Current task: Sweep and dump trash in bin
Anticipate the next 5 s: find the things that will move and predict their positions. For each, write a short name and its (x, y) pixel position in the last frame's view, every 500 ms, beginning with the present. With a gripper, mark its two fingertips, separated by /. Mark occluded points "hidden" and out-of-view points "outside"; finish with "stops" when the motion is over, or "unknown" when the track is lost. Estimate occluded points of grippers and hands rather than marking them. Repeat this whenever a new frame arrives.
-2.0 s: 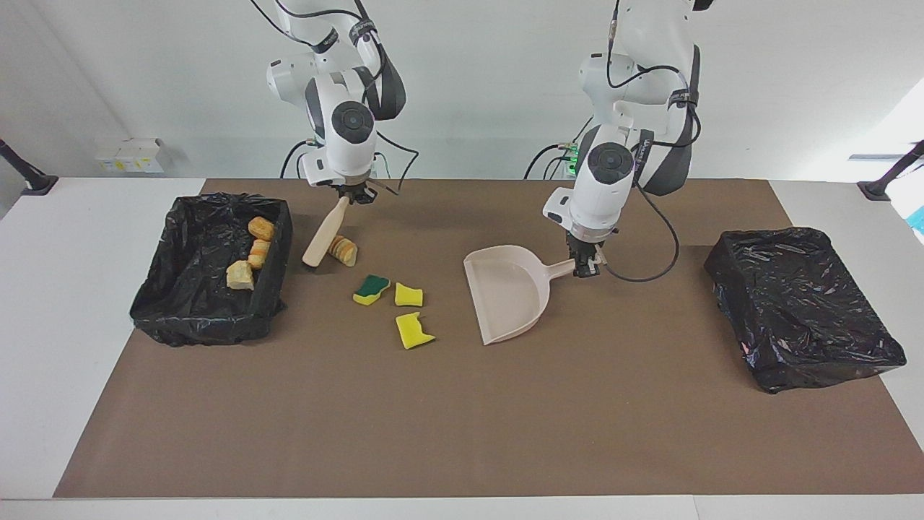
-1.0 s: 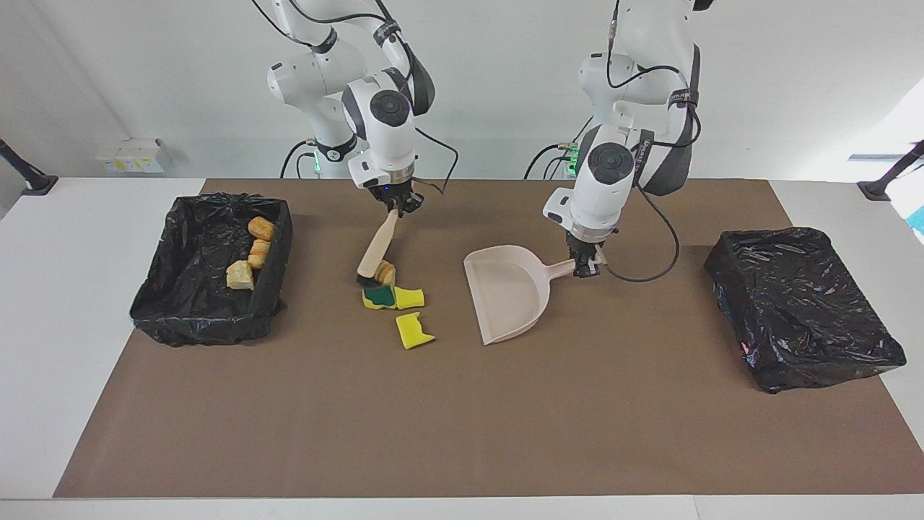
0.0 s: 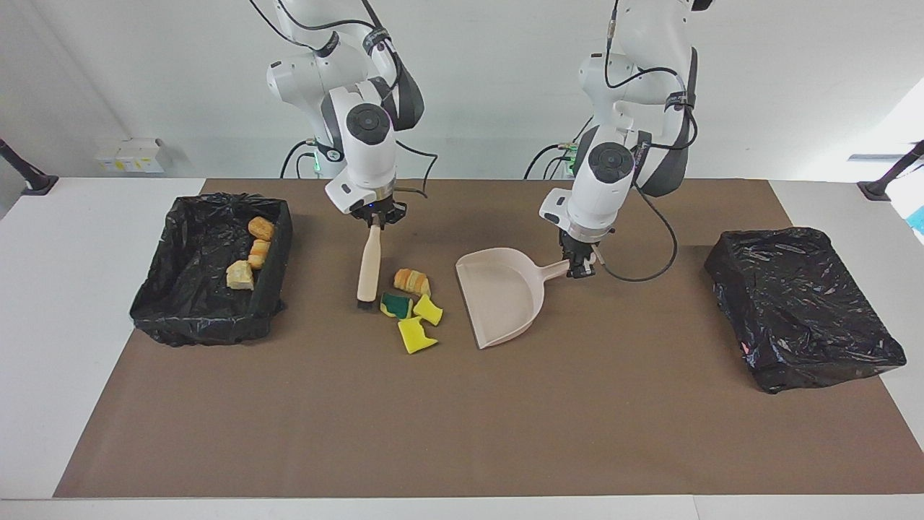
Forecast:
wooden-handled brush: (370, 266) (411, 271) (452, 258) (427, 268) (394, 305) (450, 297) (470, 274) (434, 260) (458, 228) (503, 213) (511, 221)
beige dustpan: (502, 293) (502, 293) (502, 293) (502, 295) (504, 304) (504, 305) (498, 303) (502, 309) (534, 313) (606, 305) (707, 285)
piece of bread roll: (411, 282) (434, 284) (485, 284) (508, 284) (507, 293) (508, 293) (511, 282) (506, 287) (538, 289) (606, 276) (699, 258)
green and yellow sponge piece: (396, 305) (424, 310) (468, 303) (485, 303) (488, 317) (498, 315) (516, 296) (505, 307) (538, 312) (610, 302) (711, 284)
small yellow sponge piece: (427, 309) (451, 312) (493, 313) (514, 313) (522, 323) (523, 324) (528, 305) (526, 305) (561, 309) (636, 298) (737, 278)
large yellow sponge piece: (416, 335) (420, 338) (420, 338) (420, 338) (420, 338) (478, 322) (501, 302) (481, 310) (512, 316) (583, 307) (684, 289)
robot's left gripper: (566, 265)/(571, 276) (566, 265)/(570, 276) (566, 265)/(571, 276) (566, 265)/(571, 277) (559, 264)/(567, 275) (555, 263)/(563, 273) (554, 264)/(561, 274) (555, 269)/(563, 279) (589, 271)/(598, 282) (661, 255)/(671, 266) (753, 232)/(765, 243)
robot's right gripper: (372, 226)/(382, 227) (400, 236)/(410, 235) (460, 218)/(470, 216) (421, 227)/(432, 226) (379, 268)/(389, 266) (428, 264)/(437, 261) (446, 243)/(455, 238) (420, 221)/(430, 220) (451, 191)/(462, 191) (497, 182)/(506, 182) (502, 191)/(513, 191)

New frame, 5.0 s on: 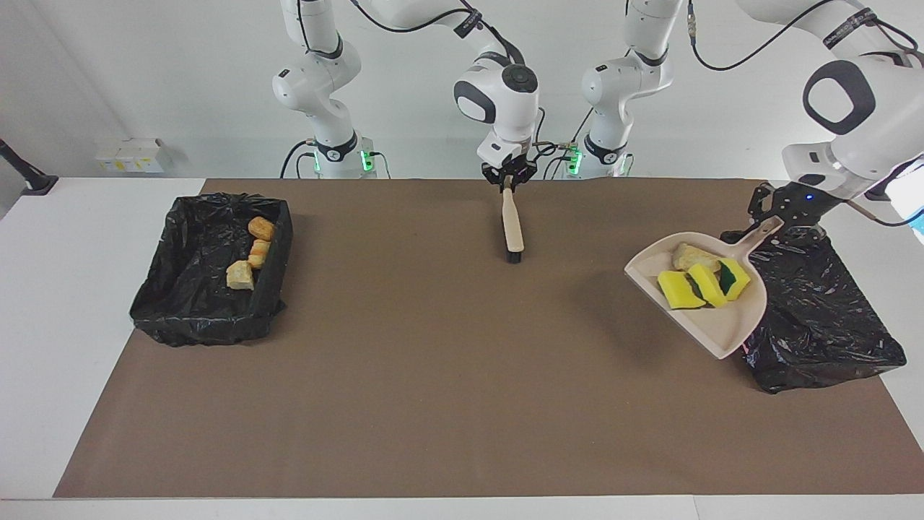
beige dustpan: (703, 286) (787, 263) (835, 242) (842, 229) (853, 238) (872, 252) (892, 275) (861, 288) (808, 298) (712, 299) (607, 306)
piece of bread roll: (696, 259) (775, 236) (821, 216) (830, 205) (787, 242) (759, 251) (760, 252) stops
green and yellow sponge piece: (707, 285) (792, 262) (835, 242) (835, 233) (807, 264) (786, 259) (788, 256) hidden hidden (813, 279) (813, 279)
small yellow sponge piece: (733, 279) (818, 252) (862, 230) (865, 220) (825, 249) (819, 250) (823, 293) (817, 299) hidden (817, 299) (817, 299)
large yellow sponge piece: (680, 290) (766, 267) (808, 249) (806, 239) (779, 269) (770, 276) (774, 274) (772, 274) hidden (772, 274) (772, 274)
robot's left gripper: (749, 234)/(761, 245) (823, 206)/(837, 215) (875, 177)/(890, 186) (894, 161)/(909, 169) (913, 165)/outside outside outside outside (867, 215)/(887, 223) (743, 218)/(760, 225) (616, 223)/(632, 228)
robot's right gripper: (503, 191)/(513, 191) (485, 189)/(520, 189) (430, 203)/(472, 198) (336, 228)/(382, 220) (240, 226)/(290, 222) (214, 207)/(266, 205) stops

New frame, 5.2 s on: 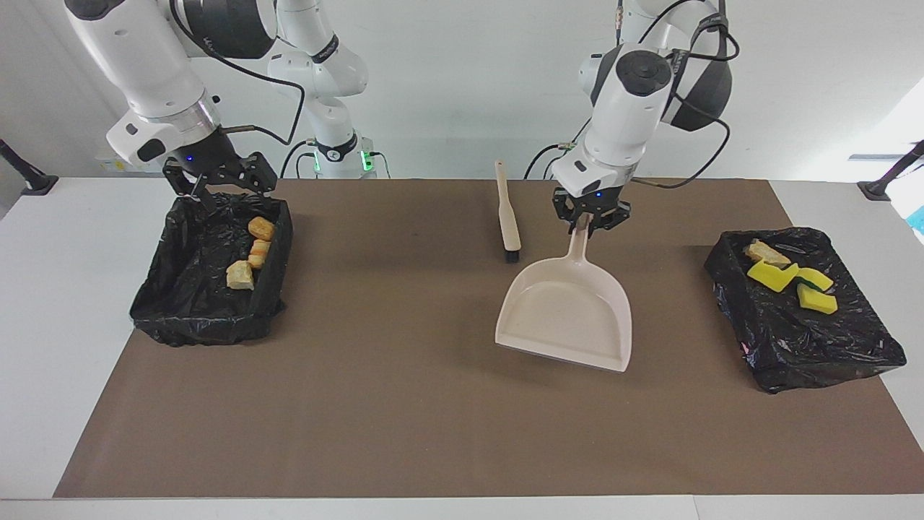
beige dustpan: (566, 309) (503, 332) (512, 337) stops
robot's left gripper: (573, 231)/(589, 235) (508, 261)/(522, 264) (512, 271)/(525, 273) (508, 272)/(521, 274) (505, 271)/(518, 272) (502, 267)/(540, 271) (572, 268)/(612, 267) (651, 255)/(692, 258) (685, 199)/(734, 202) (691, 179)/(740, 182) (693, 179)/(742, 182)

